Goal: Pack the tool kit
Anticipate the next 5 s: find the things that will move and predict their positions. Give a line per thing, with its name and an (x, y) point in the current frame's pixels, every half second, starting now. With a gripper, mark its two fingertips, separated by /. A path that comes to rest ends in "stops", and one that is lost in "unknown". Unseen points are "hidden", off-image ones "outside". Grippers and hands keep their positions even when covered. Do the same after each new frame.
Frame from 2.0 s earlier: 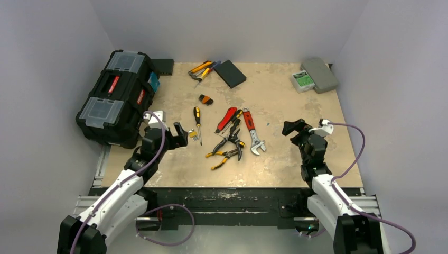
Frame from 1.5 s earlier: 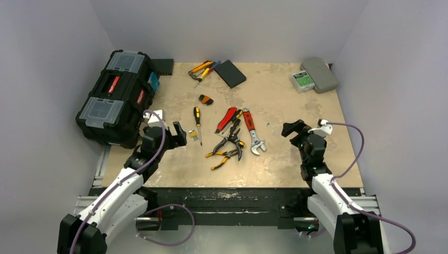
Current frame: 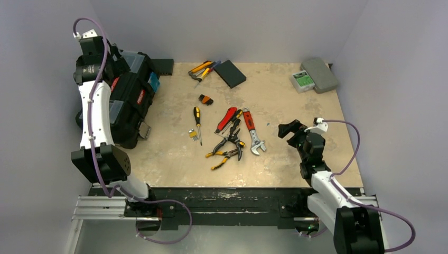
black toolbox: (118, 98) (118, 98) (119, 98) (130, 100) (146, 103) (163, 106) (163, 106) (163, 106) (174, 108) (190, 110) (197, 112)
long yellow and black screwdriver: (198, 124) (198, 124) (198, 124) (198, 124) (200, 124) (201, 124) (201, 124) (201, 124) (209, 124) (219, 124) (225, 124)
orange and black hex key set: (206, 100) (206, 100) (206, 100) (206, 100) (208, 100) (209, 101) (209, 101) (209, 101) (216, 103) (225, 105) (230, 106)
robot's left gripper: (103, 78)/(123, 68) (103, 78)/(104, 78) (111, 83)/(112, 83) (130, 81)/(130, 81) (157, 82)/(166, 81) (125, 78)/(147, 72) (139, 90)/(156, 83) (147, 93)/(160, 85) (154, 97)/(167, 92) (173, 103)/(184, 96) (179, 100)/(192, 94)
robot's right gripper: (280, 125)/(295, 132) (279, 124)/(294, 131) (278, 124)/(293, 131) (279, 123)/(294, 130) (278, 124)/(293, 131) (267, 123)/(281, 127) (234, 108)/(246, 110) (208, 94)/(216, 101) (209, 97)/(216, 107) (235, 97)/(246, 106) (243, 133)/(262, 137)

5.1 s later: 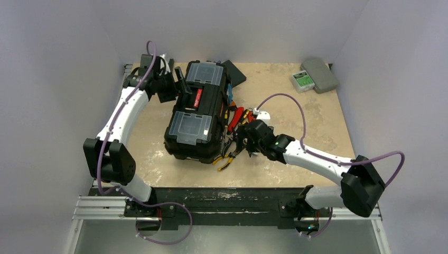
black-handled pliers: (234, 141) (234, 140) (241, 129) (248, 120) stops
red-handled adjustable wrench: (253, 132) (254, 131) (257, 122) (266, 115) stops
red utility knife: (234, 120) (234, 119) (237, 112) (243, 104) stops
short yellow and black screwdriver: (241, 121) (241, 121) (244, 112) (250, 104) stops
orange and black hex key set: (230, 106) (230, 106) (234, 101) (235, 97) stops
robot's left gripper: (177, 98)/(191, 92) (164, 101)/(183, 97) (158, 107)/(178, 105) (158, 105)/(178, 104) (168, 91)/(188, 88) (177, 102)/(191, 99) stops
robot's right gripper: (238, 142)/(259, 143) (239, 145)/(259, 142) (243, 129)/(262, 130) (249, 113)/(268, 115) (243, 91)/(260, 94) (230, 92)/(239, 98) (229, 92)/(233, 102) (230, 90)/(231, 101) (228, 88)/(228, 100) (225, 89)/(225, 99) (224, 89)/(225, 99)

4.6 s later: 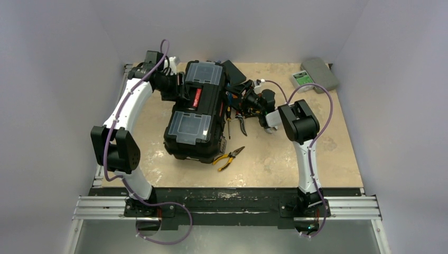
robot's right gripper: (225, 89)/(225, 99) (223, 88)/(226, 99) (225, 89)/(231, 99) (226, 89)/(232, 101) (229, 90)/(231, 101) (223, 86)/(222, 97) (224, 85)/(222, 93) (223, 84)/(222, 92) (222, 82)/(222, 94) (220, 83)/(221, 94) (218, 82)/(221, 93)

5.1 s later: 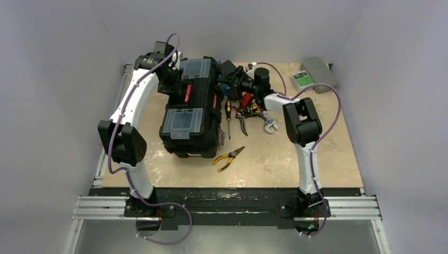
robot's left gripper: (173, 96)/(182, 97) (169, 95)/(177, 97) (170, 95)/(175, 97) (176, 95)/(179, 97) (180, 96)/(182, 97) (185, 97)/(187, 99) (168, 97)/(170, 97) (168, 96)/(170, 97) (170, 96)/(173, 97) stops
robot's right gripper: (217, 82)/(220, 92) (213, 80)/(221, 90) (213, 79)/(221, 90) (219, 82)/(226, 92) (223, 84)/(231, 94) (227, 87)/(233, 97) (226, 81)/(226, 92) (223, 81)/(220, 91) (219, 77)/(216, 87) (216, 82)/(215, 88) (217, 83)/(217, 89)

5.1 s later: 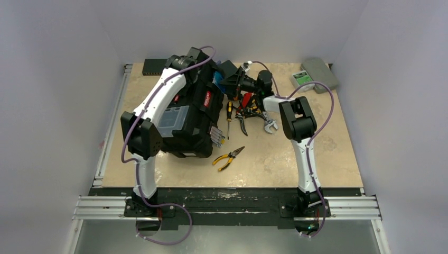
black toolbox: (188, 106) (190, 107) (192, 107) (193, 107) (194, 107) (196, 107) stops
robot's left gripper: (173, 96)/(175, 97) (177, 96)/(179, 97) (179, 95)/(181, 97) (180, 95)/(181, 96) (180, 95)/(181, 96) (182, 96)/(183, 97) (189, 98)/(190, 99) (191, 100)/(192, 100) (192, 102)/(192, 102) stops
robot's right gripper: (218, 83)/(217, 89) (218, 82)/(219, 90) (216, 81)/(218, 91) (215, 81)/(218, 91) (214, 82)/(219, 92) (215, 81)/(222, 90) (221, 85)/(231, 94) (227, 86)/(238, 92) (233, 92)/(244, 97) (239, 99)/(240, 99) (227, 98)/(228, 99)

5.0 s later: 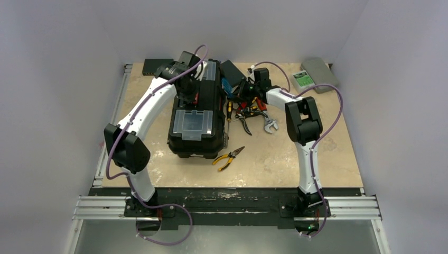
robot's left gripper: (193, 103)/(193, 104) (192, 103)/(193, 104) (192, 104)/(193, 104) (192, 104)/(193, 104) (192, 103)/(193, 104) (192, 102)/(192, 103) (172, 99)/(187, 102) (176, 100)/(185, 100) (173, 101)/(181, 99) stops
robot's right gripper: (227, 98)/(227, 99) (224, 93)/(225, 94) (225, 93)/(231, 97) (224, 82)/(228, 84) (236, 83)/(247, 89) (236, 90)/(249, 96) (234, 93)/(248, 97) (233, 94)/(246, 98) (222, 96)/(234, 100) (225, 101)/(228, 103) (224, 99)/(224, 99)

